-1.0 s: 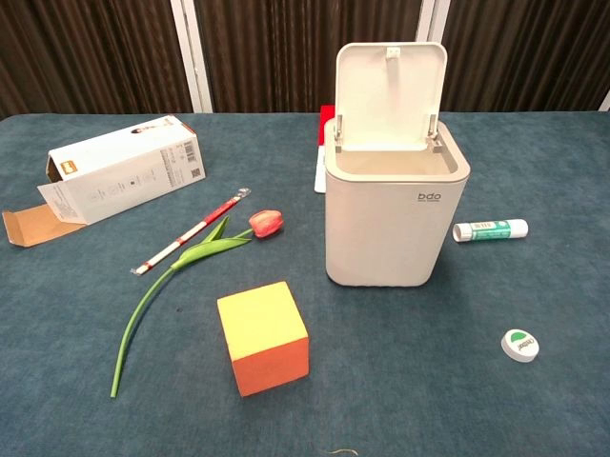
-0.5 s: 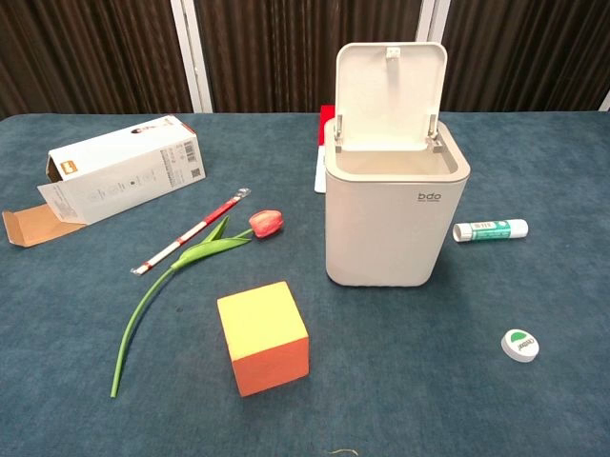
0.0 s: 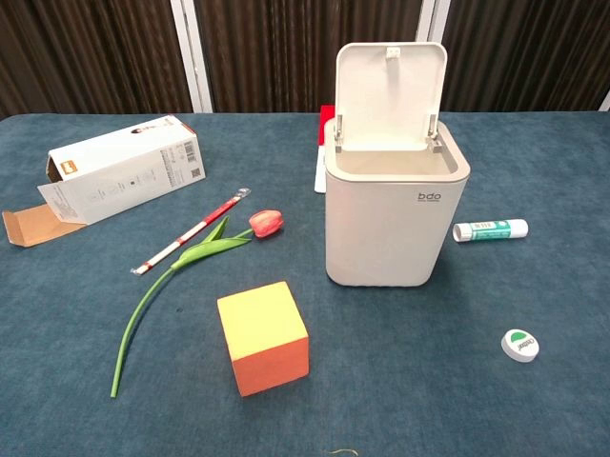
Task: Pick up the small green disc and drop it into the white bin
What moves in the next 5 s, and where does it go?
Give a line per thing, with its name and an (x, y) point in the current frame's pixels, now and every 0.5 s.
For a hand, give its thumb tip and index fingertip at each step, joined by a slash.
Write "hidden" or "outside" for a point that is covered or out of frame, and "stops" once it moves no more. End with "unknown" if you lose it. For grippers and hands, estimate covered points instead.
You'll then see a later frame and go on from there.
white and green bottle cap: (519, 346) (519, 346) (519, 346) (519, 346) (524, 351) (526, 343) (595, 196) (518, 123) (433, 119) hidden hidden
black and silver robot hand: outside (608, 286)/(558, 235) (552, 344)/(515, 297) (538, 367)/(505, 327) (531, 370)/(508, 340) (530, 361)/(513, 332) (597, 220)/(583, 176) (517, 145)/(508, 107) (432, 138)/(424, 103) (478, 141)/(438, 49) outside

